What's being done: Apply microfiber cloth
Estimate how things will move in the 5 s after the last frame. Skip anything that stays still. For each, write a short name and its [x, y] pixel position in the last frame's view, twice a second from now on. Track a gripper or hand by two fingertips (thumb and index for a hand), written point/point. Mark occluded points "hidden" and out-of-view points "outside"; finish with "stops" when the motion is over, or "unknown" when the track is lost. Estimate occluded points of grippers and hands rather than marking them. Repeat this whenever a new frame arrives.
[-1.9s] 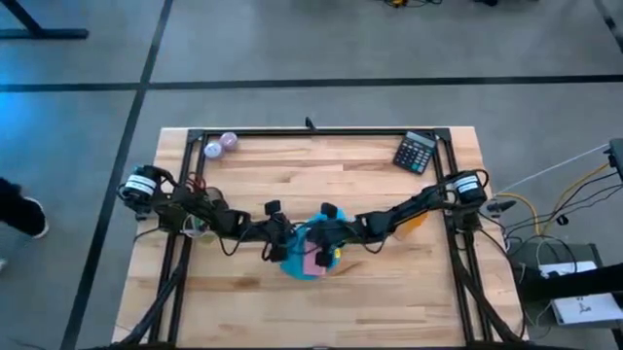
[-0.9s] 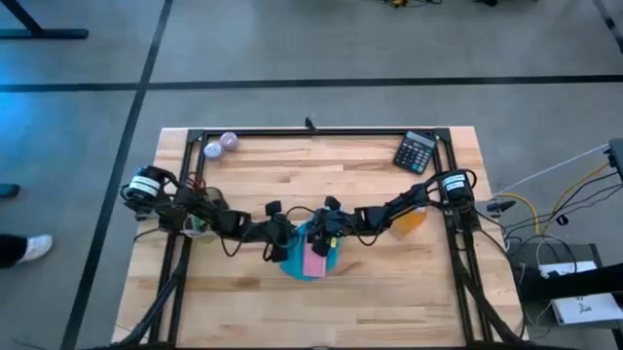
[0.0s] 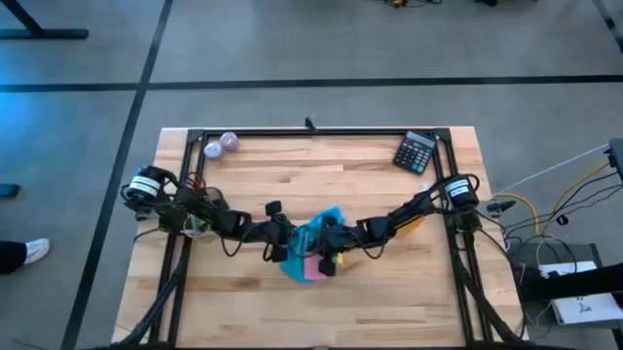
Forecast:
blue microfiber cloth: [311, 245] [311, 246] [313, 244] [314, 243] [316, 242] [318, 241] [319, 240] [319, 240] [319, 239] [318, 236] [318, 233]
left gripper: [300, 249]/[298, 241] [300, 249]/[298, 241] [301, 248]/[299, 241] [301, 248]/[300, 240] [303, 248]/[302, 240] [306, 249]/[305, 239] [307, 250]/[307, 240] [307, 252]/[307, 243] [306, 255]/[306, 246] [303, 259]/[305, 249] [301, 263]/[304, 253]
right gripper: [311, 250]/[311, 240] [311, 255]/[311, 240] [313, 251]/[313, 239] [315, 248]/[315, 237] [318, 245]/[319, 234] [322, 241]/[325, 232] [323, 245]/[326, 235] [322, 252]/[324, 242] [320, 253]/[321, 243] [317, 245]/[319, 236] [314, 236]/[316, 229]
human hand: outside outside outside [21, 129]/[20, 138] outside outside outside outside [55, 100]/[52, 110] [53, 101]/[49, 111] [52, 102]/[47, 113]

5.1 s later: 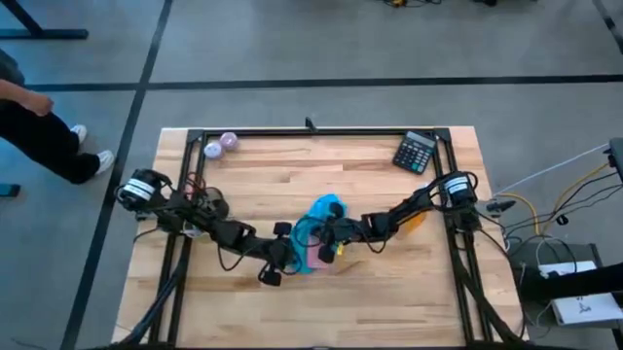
pink smartphone: [318, 246] [318, 249] [317, 253] [315, 257] [311, 255] stops
left gripper: [301, 263]/[304, 254] [305, 259]/[306, 249] [309, 252]/[309, 244] [311, 248]/[311, 241] [311, 245]/[311, 238] stops
right gripper: [313, 234]/[315, 227] [324, 228]/[327, 222] [327, 238]/[329, 232] [326, 257]/[327, 250] [319, 273]/[319, 266] [306, 279]/[306, 272] [302, 271]/[304, 264] [305, 261]/[308, 254] [305, 266]/[307, 259] [309, 270]/[310, 263] [319, 267]/[320, 260]
human hand: [52, 102]/[47, 113] [47, 101]/[43, 112] [45, 99]/[40, 111] [35, 87]/[31, 98] [14, 71]/[12, 81] outside outside [7, 162]/[5, 170] outside outside outside

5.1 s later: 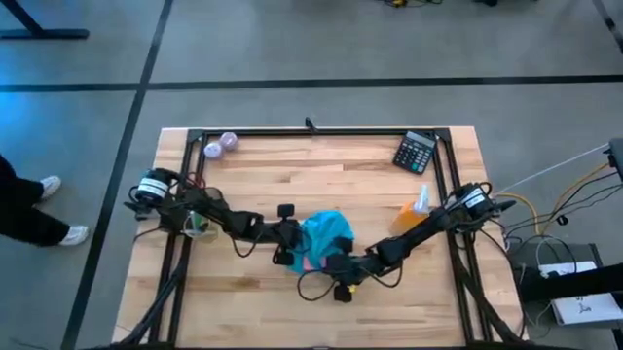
right gripper: [321, 266]/[322, 260] [316, 265]/[317, 258] [312, 264]/[313, 257] [313, 265]/[314, 259] [313, 263]/[314, 256] [312, 257]/[313, 249] [311, 258]/[313, 250] [315, 264]/[316, 255] [320, 268]/[320, 258] [322, 269]/[322, 259] [307, 272]/[308, 262]
human hand: outside outside outside outside [13, 99]/[10, 109] [55, 63]/[53, 75] [74, 34]/[70, 44] outside outside outside outside

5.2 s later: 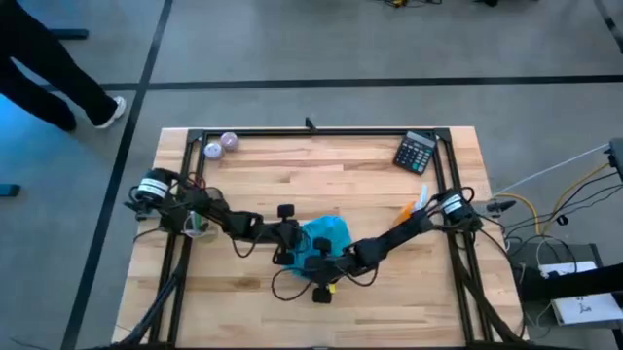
pink smartphone: [311, 256] [312, 254] [316, 252] [318, 251] [317, 253] [312, 255] [307, 255] [305, 252] [304, 251] [305, 248] [306, 244]
right gripper: [303, 273]/[304, 262] [305, 255]/[309, 246] [316, 241]/[320, 233] [328, 239]/[328, 231] [326, 252]/[325, 244] [320, 261]/[319, 252] [314, 263]/[312, 254] [308, 260]/[306, 251] [307, 256]/[304, 247] [312, 253]/[307, 245] [313, 248]/[308, 241]

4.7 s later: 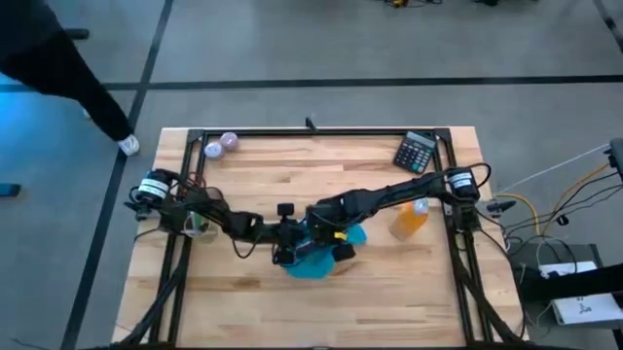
blue microfiber cloth: [318, 249] [317, 248] [313, 243] [310, 242] [306, 240] [306, 236] stops
left gripper: [306, 244]/[306, 237] [305, 244]/[305, 237] [299, 241]/[299, 232] [297, 241]/[297, 231] [296, 240]/[296, 229] [291, 244]/[292, 233] [289, 246]/[290, 235] [288, 247]/[288, 237] stops
right gripper: [313, 249]/[309, 242] [312, 248]/[308, 240] [308, 241]/[304, 232] [306, 242]/[303, 233] [304, 242]/[303, 233] [308, 241]/[308, 232] [303, 242]/[302, 232] [295, 243]/[294, 233] [289, 243]/[288, 234] stops
human hand: outside outside outside outside [19, 175]/[13, 185] outside outside outside [42, 9]/[38, 19] outside outside

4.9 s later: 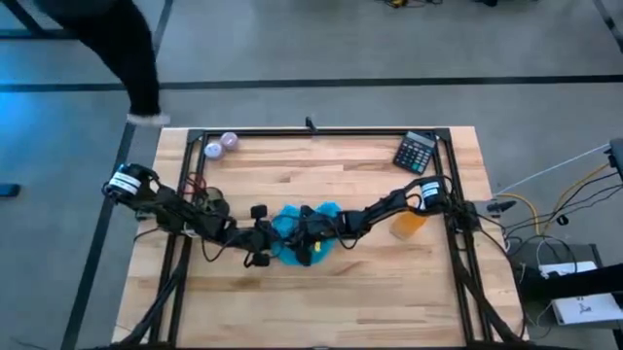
right gripper: [287, 243]/[287, 234] [291, 250]/[289, 240] [292, 252]/[290, 242] [288, 240]/[290, 230] [311, 233]/[311, 225] [301, 240]/[300, 231] [297, 248]/[295, 239] [313, 236]/[311, 228] [322, 232]/[320, 225] [319, 232]/[317, 224] [306, 237]/[303, 229]

